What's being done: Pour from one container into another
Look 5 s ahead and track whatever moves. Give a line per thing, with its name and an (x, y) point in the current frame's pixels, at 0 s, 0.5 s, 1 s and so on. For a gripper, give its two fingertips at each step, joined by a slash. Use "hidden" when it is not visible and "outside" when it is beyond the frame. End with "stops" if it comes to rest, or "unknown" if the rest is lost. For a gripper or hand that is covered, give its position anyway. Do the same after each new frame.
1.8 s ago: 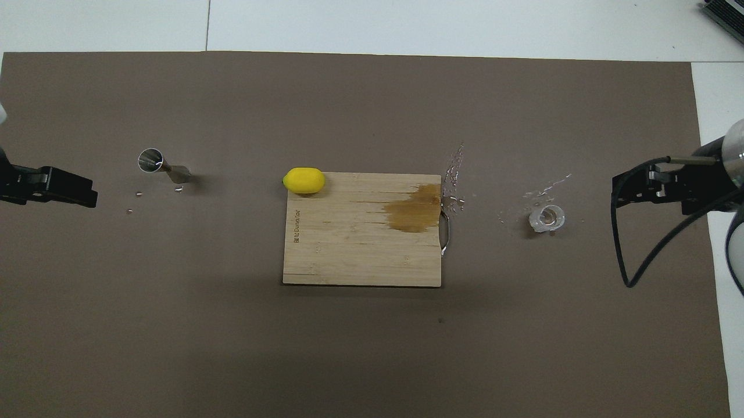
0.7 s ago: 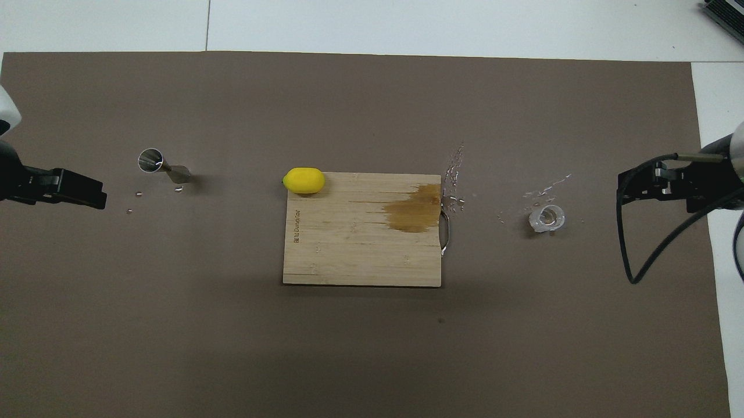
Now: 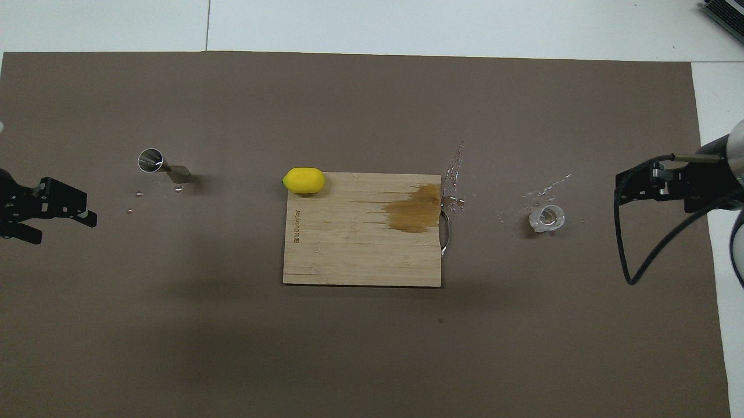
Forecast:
metal jigger: (163, 166) (163, 166) (163, 166) (163, 166) (163, 166) (163, 166) (163, 166) (161, 164) (166, 162) (207, 152) (286, 158)
robot's left gripper: (91, 220)/(39, 237) (112, 187)/(102, 237) (96, 169)/(122, 206) (120, 161)/(150, 185) (135, 151)/(167, 174) (135, 145)/(164, 165) (136, 143)/(163, 162) (140, 143)/(163, 158) (150, 142)/(169, 156) (193, 129)/(210, 146) (281, 128)/(297, 150)

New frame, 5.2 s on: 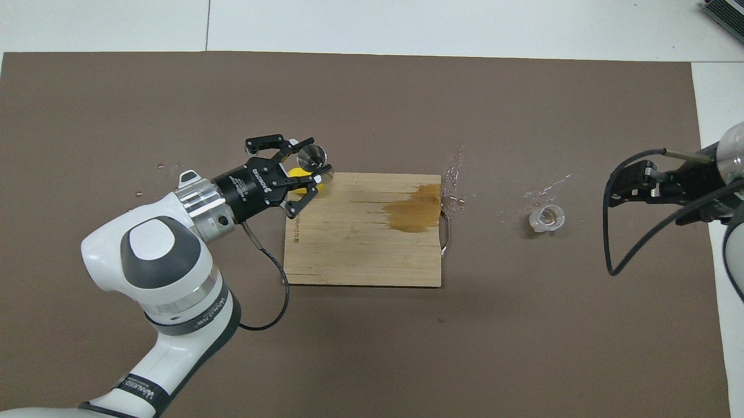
metal jigger: (314, 161) (390, 203) (407, 203) (413, 203) (415, 210) stops
small clear glass: (546, 218) (546, 218) (546, 218) (546, 218) (546, 218) (546, 218) (546, 218) (546, 218) (546, 218) (545, 216) (533, 209)
robot's left gripper: (312, 139)/(327, 162) (392, 186)/(404, 209) (414, 182)/(424, 204) (418, 188)/(427, 211) (419, 192)/(428, 215) (411, 186)/(427, 225) (409, 185)/(426, 227) (415, 182)/(432, 225) (392, 151)/(414, 197) (289, 75)/(314, 125) (229, 30)/(245, 86)
robot's right gripper: (676, 215)/(611, 199) (657, 225)/(604, 188) (620, 225)/(596, 176) (581, 232)/(568, 187) (579, 234)/(569, 192) (562, 238)/(554, 199) (552, 238)/(542, 200) (551, 237)/(541, 202) (546, 235)/(538, 204) (540, 227)/(535, 205) (536, 220)/(532, 199)

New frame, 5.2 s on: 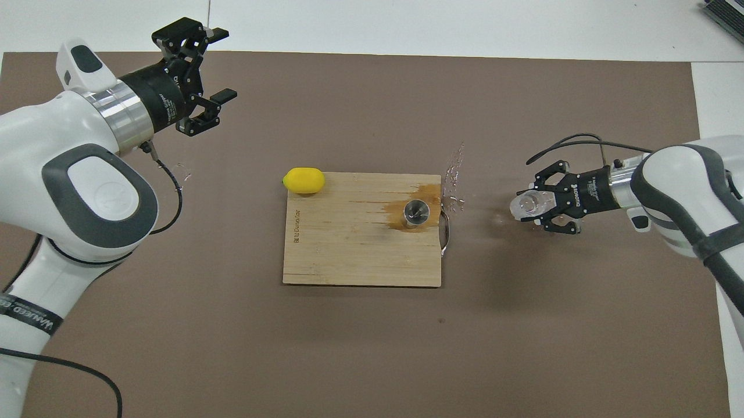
small clear glass: (528, 206) (488, 199) (464, 198) (447, 197) (443, 197) (442, 199) (433, 205) (424, 209) hidden hidden (422, 208)
robot's left gripper: (220, 31)/(230, 87) (198, 113)/(165, 151) (161, 175)/(107, 190) (118, 203)/(59, 208) (104, 195)/(40, 200) (92, 207)/(25, 211) stops
robot's right gripper: (522, 217)/(518, 195) (475, 211)/(473, 187) (460, 212)/(458, 189) (445, 210)/(444, 186) (448, 208)/(446, 184) (446, 211)/(441, 186) (443, 212)/(435, 189) (446, 210)/(435, 187) (445, 213)/(433, 190) (440, 213)/(429, 189) (436, 215)/(428, 190)

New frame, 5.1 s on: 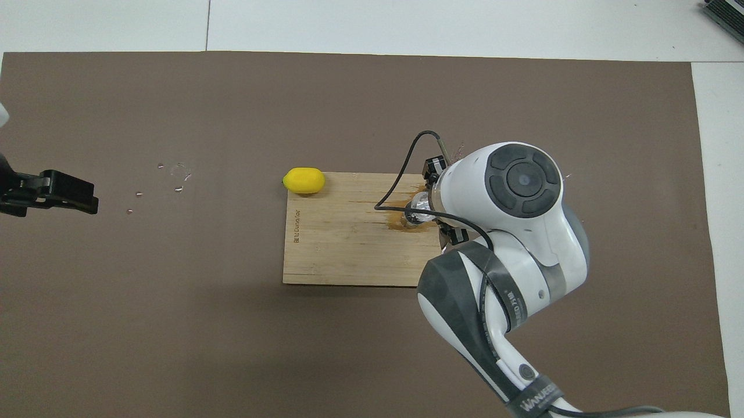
small clear glass: (422, 208) (450, 194) (493, 195) (533, 208) (543, 218) stops
robot's right gripper: (437, 214)/(429, 189) (446, 207)/(443, 182) (487, 205)/(485, 181) (528, 219)/(526, 197) (537, 228)/(534, 203) (548, 230)/(544, 190) (572, 227)/(560, 185) (568, 235)/(527, 215) (610, 209)/(556, 199) (663, 188)/(600, 175) (669, 198)/(605, 191)

